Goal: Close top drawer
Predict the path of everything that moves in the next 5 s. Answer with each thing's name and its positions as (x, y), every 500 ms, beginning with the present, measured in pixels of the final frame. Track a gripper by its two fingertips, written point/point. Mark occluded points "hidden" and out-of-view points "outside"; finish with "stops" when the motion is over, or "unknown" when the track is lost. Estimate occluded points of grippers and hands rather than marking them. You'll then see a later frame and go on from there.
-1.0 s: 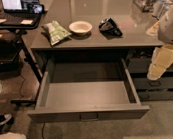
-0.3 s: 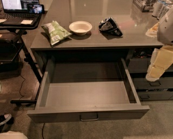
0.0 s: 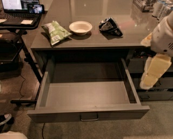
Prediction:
gray drawer with metal handle: (88, 90) (88, 90) (88, 90) (88, 90) (88, 90) (88, 90) (88, 90) (88, 87) (88, 83) (87, 77) (87, 68)
robot gripper with yellow fingers: (141, 44)/(145, 88) (131, 65)/(131, 106) (120, 85)/(117, 121) (114, 105)/(112, 119) (109, 119)/(109, 121) (108, 120)/(107, 123) (107, 119)/(107, 121) (105, 113)/(105, 115) (104, 106)/(103, 109) (103, 94)/(102, 109) (104, 78)/(105, 109)

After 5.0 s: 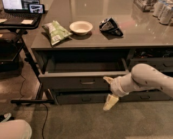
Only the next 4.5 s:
gray drawer with metal handle: (87, 68) (86, 66) (86, 65) (86, 65) (86, 65) (86, 65) (86, 65) (86, 64) (86, 63) (86, 61)
robot gripper with yellow fingers: (104, 78)/(105, 109) (103, 82)/(103, 105) (102, 86)/(101, 100) (101, 88)/(101, 94) (102, 87)/(102, 89) (103, 81)/(103, 83) (103, 76)/(103, 78) (102, 74)/(102, 79) (102, 72)/(102, 80) (102, 68)/(103, 85)

